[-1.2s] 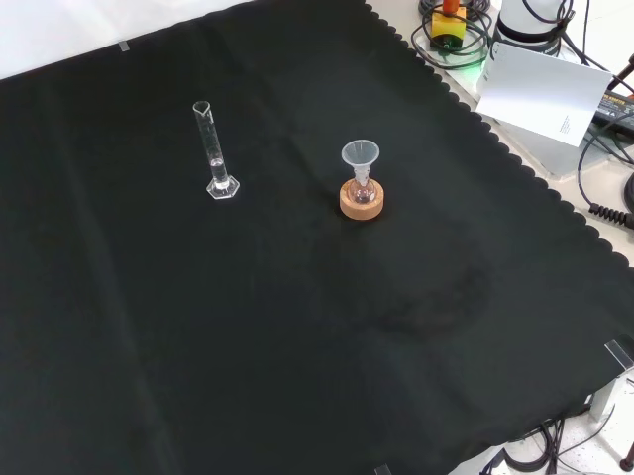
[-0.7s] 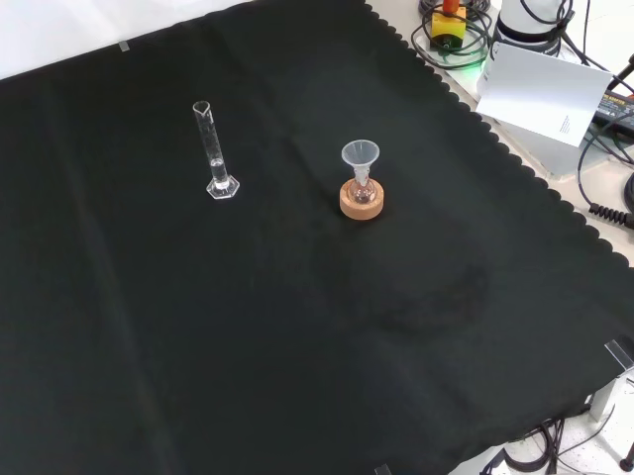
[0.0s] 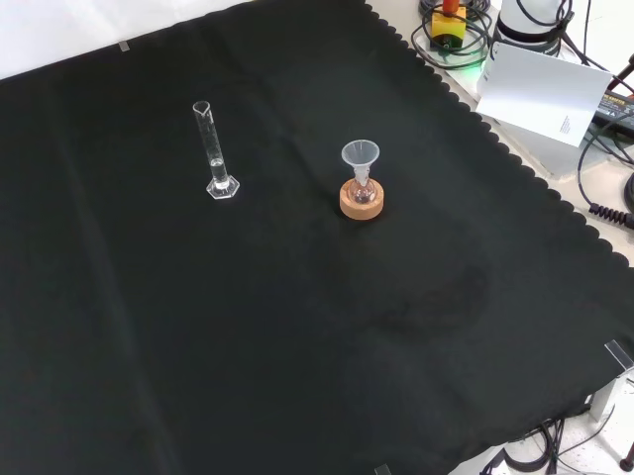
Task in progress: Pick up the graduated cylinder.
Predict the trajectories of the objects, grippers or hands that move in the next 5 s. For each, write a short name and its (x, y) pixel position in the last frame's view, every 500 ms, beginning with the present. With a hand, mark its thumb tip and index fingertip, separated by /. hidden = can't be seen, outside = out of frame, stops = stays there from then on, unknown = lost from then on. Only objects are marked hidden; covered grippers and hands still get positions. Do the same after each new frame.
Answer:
five-fingered robot hand: outside outside outside (228, 36)/(168, 18) (226, 77)/(167, 65) (227, 111)/(170, 105) (228, 124)/(171, 120) (229, 134)/(173, 131) (229, 141)/(175, 140) (229, 144)/(178, 146) (230, 150)/(182, 153)

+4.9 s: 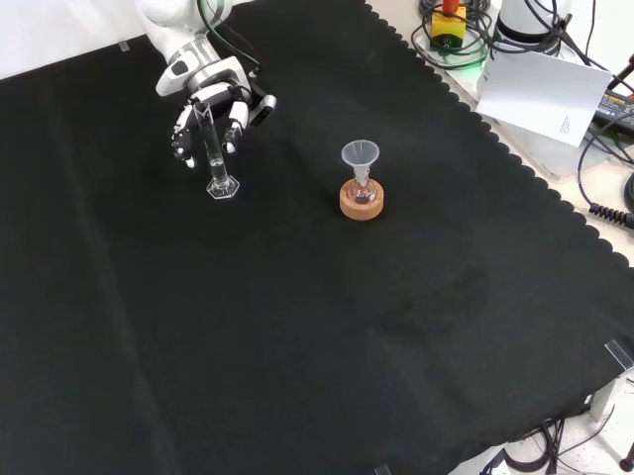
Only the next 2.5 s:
clear glass graduated cylinder: (214, 152) (214, 152) (214, 152) (215, 145) (217, 130) (222, 118)
five-fingered robot hand: (230, 148)/(180, 151) (232, 154)/(187, 158) (228, 156)/(195, 160) (227, 152)/(202, 153) (230, 139)/(204, 140) (236, 129)/(208, 129)

